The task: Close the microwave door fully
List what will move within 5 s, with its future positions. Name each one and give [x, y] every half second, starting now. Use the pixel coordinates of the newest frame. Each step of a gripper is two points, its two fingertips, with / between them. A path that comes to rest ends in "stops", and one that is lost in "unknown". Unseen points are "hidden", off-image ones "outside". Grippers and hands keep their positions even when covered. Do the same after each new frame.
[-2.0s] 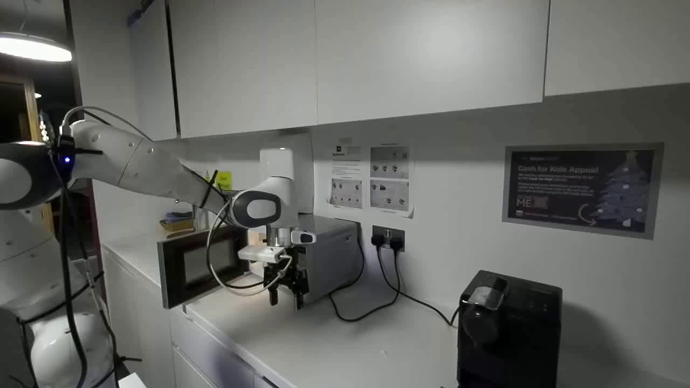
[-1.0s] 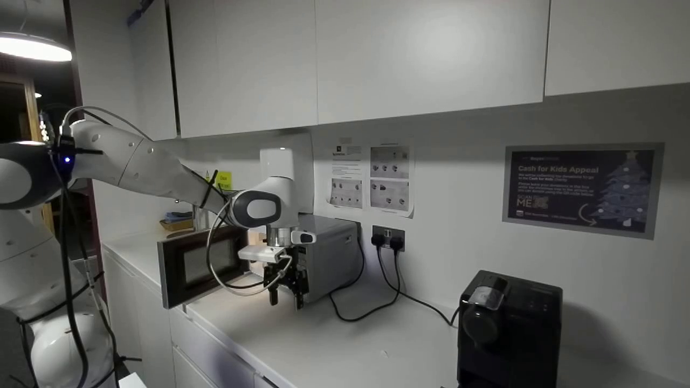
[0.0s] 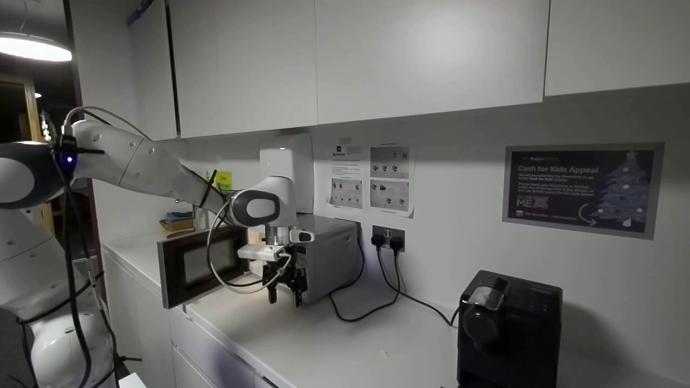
gripper: [298, 307]/[275, 303] [294, 295]/[271, 292] [289, 281]/[268, 278] [281, 268]/[263, 263] [271, 256]/[254, 253] [248, 248]/[231, 242] [235, 240]/[220, 233] [231, 240]/[214, 234] [231, 240]/[215, 234] [229, 241]/[213, 235] [214, 237]/[197, 232]

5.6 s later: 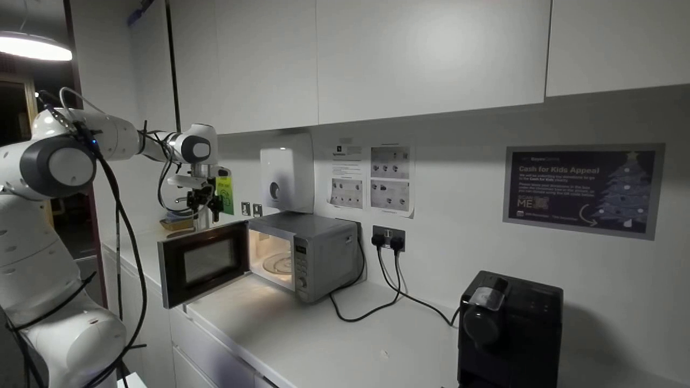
gripper: [215, 223]/[197, 220] [212, 224]/[192, 222] [211, 222]/[188, 222] [202, 220]/[179, 221] [188, 223]/[165, 224] [183, 227]/[159, 229] [187, 229]/[163, 233] stops

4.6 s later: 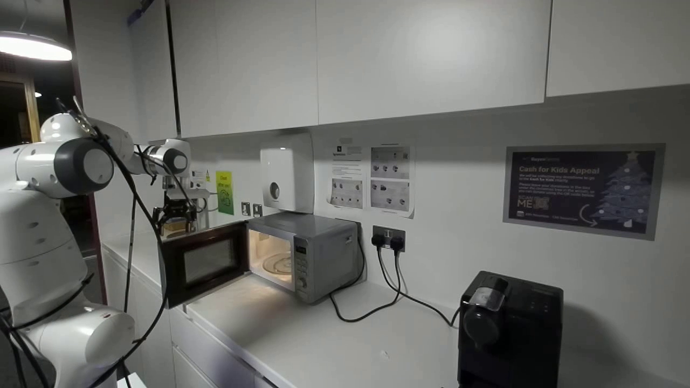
gripper: [187, 233]/[163, 236] [189, 233]/[165, 237] [187, 237]/[163, 242] [186, 242]/[162, 246] [185, 245]/[162, 249] [185, 247]/[162, 251] [185, 248]/[162, 252] [186, 247]/[162, 252] [188, 249]/[164, 253] stops

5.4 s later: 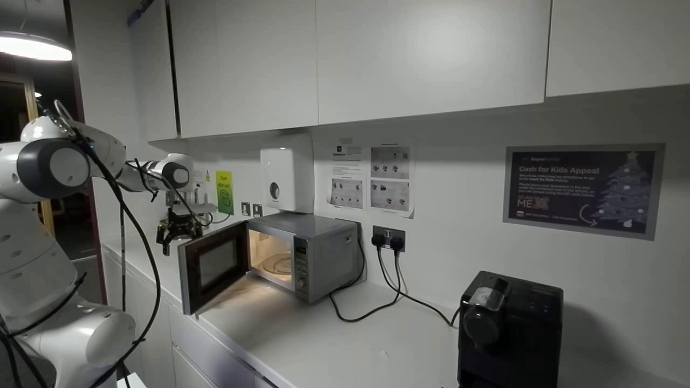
microwave door: [216, 264] [218, 265] [220, 265] [222, 265] [224, 265] [226, 265] [229, 266] [233, 266] [236, 266] stops
gripper: [193, 251]/[169, 256] [196, 250]/[171, 256] [198, 250]/[172, 256] [198, 252]/[171, 258] [199, 255]/[171, 261] [201, 255]/[173, 261] [204, 258]/[175, 265] [208, 261]/[179, 267] [212, 263]/[182, 269] [215, 263]/[185, 269] [220, 263]/[190, 269]

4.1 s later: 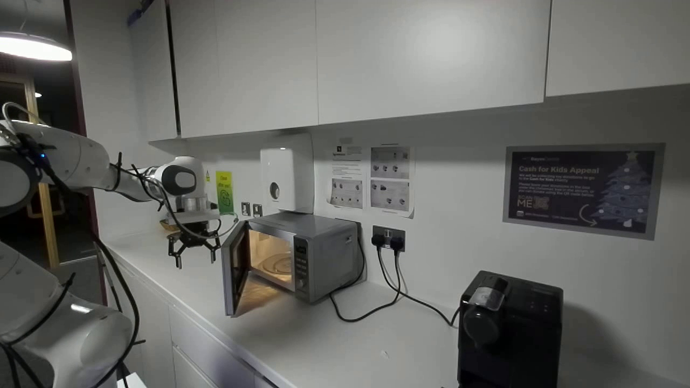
gripper: [212, 263]/[183, 269] [215, 263]/[186, 269] [221, 263]/[191, 269] [224, 261]/[194, 268] [225, 261]/[196, 267] [228, 261]/[198, 267] [234, 263]/[204, 268] [236, 264]/[207, 269] [236, 266]/[209, 270] [237, 264]/[214, 267] [239, 264]/[220, 265]

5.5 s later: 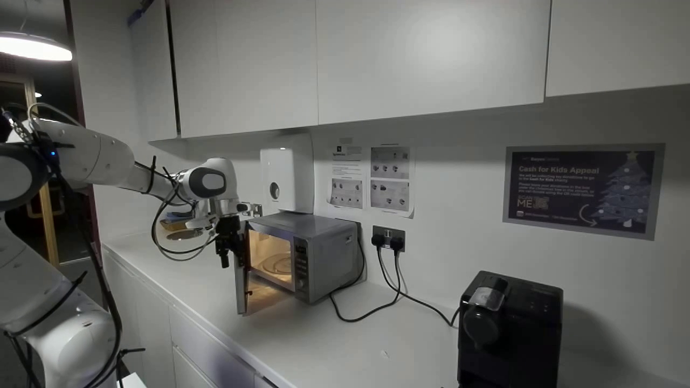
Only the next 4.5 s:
microwave door: [243, 266] [245, 266] [248, 265] [251, 265] [254, 265] [255, 264] [258, 264] [260, 263] stops
gripper: [241, 268]/[227, 268] [247, 267]/[234, 266] [257, 262]/[244, 261] [262, 264]/[249, 263] [267, 261]/[254, 260] [272, 259]/[258, 259] [277, 263]/[263, 263] [283, 260]/[270, 260] [287, 259]/[274, 259] [291, 260]/[277, 259]

